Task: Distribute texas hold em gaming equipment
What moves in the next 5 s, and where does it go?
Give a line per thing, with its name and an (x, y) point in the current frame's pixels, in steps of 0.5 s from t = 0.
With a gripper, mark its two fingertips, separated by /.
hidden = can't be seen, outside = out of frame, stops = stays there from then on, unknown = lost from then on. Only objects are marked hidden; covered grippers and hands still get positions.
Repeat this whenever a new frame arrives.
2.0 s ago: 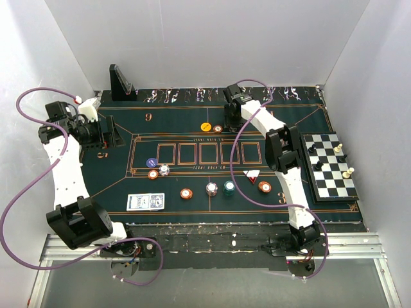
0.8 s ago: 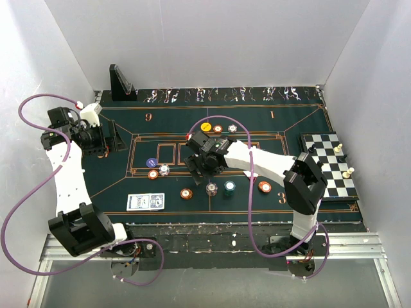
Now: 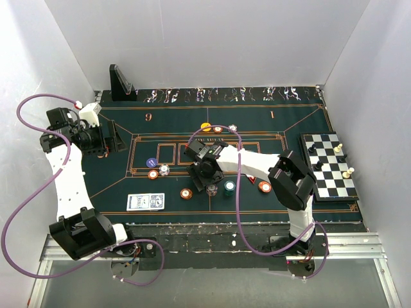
white poker chip stack: (211, 188) (212, 188) (211, 185) (221, 170) (249, 158) (266, 167) (268, 169) (268, 173) stops
robot's right gripper: (202, 190)/(213, 184) (206, 192)/(214, 187) (207, 192)/(214, 188) (205, 173)/(213, 169) (247, 156)/(255, 156) (264, 166)/(272, 167) (262, 165)/(271, 166) (265, 172)/(273, 173) (263, 170)/(278, 173) (219, 172)/(238, 168) (219, 184)/(238, 179)

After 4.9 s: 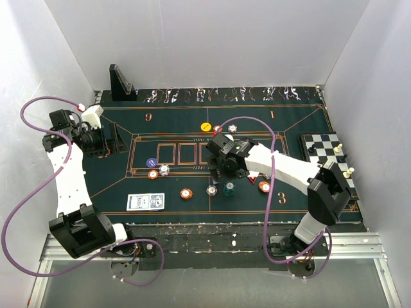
green poker chip stack: (229, 186) (229, 186) (229, 185) (228, 182) (221, 176) (199, 165) (187, 164) (184, 164) (182, 164) (178, 165) (175, 166)
robot's right gripper: (218, 182)/(237, 177) (223, 189)/(238, 185) (225, 189)/(233, 187) (224, 187)/(232, 184) (215, 178)/(224, 176) (194, 165)/(202, 162) (183, 166)/(190, 163) (179, 167)/(187, 164) (177, 167)/(184, 164) (172, 167)/(179, 164) (167, 167)/(179, 163)

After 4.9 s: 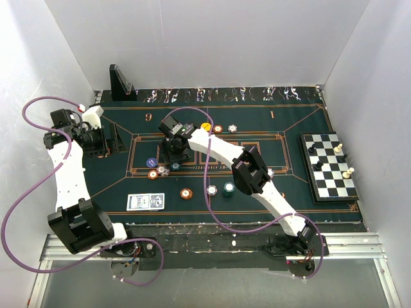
green poker chip stack: (229, 188) (229, 188) (229, 188) (229, 188) (229, 188) (229, 188) (229, 188) (229, 188) (229, 188) (229, 185) (242, 134)
robot's right gripper: (168, 167)/(179, 163) (175, 156)/(189, 153) (212, 180)/(229, 173) (219, 187)/(236, 181) (221, 190)/(235, 185) (221, 189)/(233, 186) (223, 191)/(233, 188) (224, 191)/(232, 189) (225, 189)/(233, 187) (225, 187)/(233, 184) (235, 136)/(243, 135)

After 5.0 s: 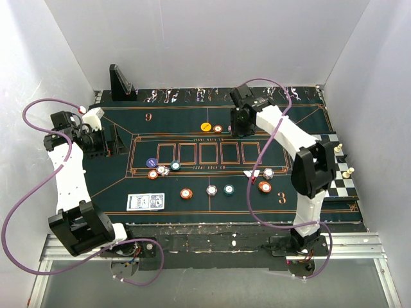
green poker chip stack: (241, 134) (250, 127) (248, 127) stops
green poker chip stack: (229, 190) (229, 190) (229, 190) (229, 190) (229, 190) (229, 190) (229, 190) (229, 190) (229, 190) (233, 185) (250, 190)
robot's right gripper: (234, 136)/(243, 136) (247, 128)/(254, 129) (244, 128)/(251, 129) (240, 127)/(254, 129) (231, 132)/(249, 131) (220, 186)/(238, 181) (219, 193)/(237, 189) (221, 193)/(234, 190) (223, 192)/(231, 190) (227, 185)/(235, 184) (248, 194)/(257, 193)

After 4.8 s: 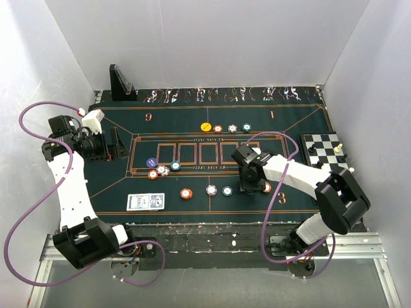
robot's left gripper: (109, 156)/(129, 153) (110, 156)/(129, 154) (116, 159)/(134, 160) (128, 164)/(140, 178) (138, 181)/(145, 200) (143, 189)/(144, 211) (142, 194)/(140, 216) (140, 190)/(139, 212) (140, 194)/(138, 215) (142, 194)/(140, 215) (144, 197)/(142, 211)
robot's right gripper: (245, 191)/(254, 191) (247, 192)/(256, 192) (243, 190)/(257, 191) (234, 181)/(248, 181) (230, 181)/(244, 180) (226, 182)/(240, 180) (224, 179)/(238, 178) (224, 178)/(237, 177) stops

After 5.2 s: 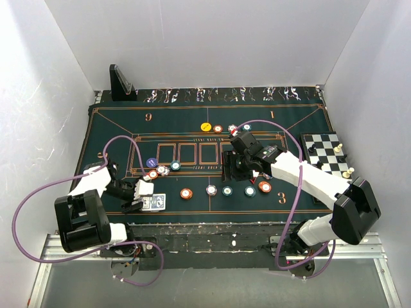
deck of playing cards: (148, 203) (152, 182) (159, 169) (168, 161) (177, 159) stops
robot's left gripper: (144, 197)/(142, 212) (145, 174)/(145, 189) (153, 159)/(153, 175) (162, 157)/(162, 172) (171, 155)/(172, 169) (174, 152)/(175, 166) (175, 150)/(177, 172) (171, 148)/(173, 171) (171, 150)/(173, 172) (171, 153)/(173, 170) (171, 157)/(172, 172)
robot's right gripper: (222, 180)/(234, 179) (210, 180)/(224, 179) (187, 166)/(194, 168) (180, 162)/(186, 166) (175, 158)/(180, 163) (177, 158)/(178, 159) (177, 158)/(178, 159) (179, 158)/(179, 159) (177, 158)/(178, 159) stops

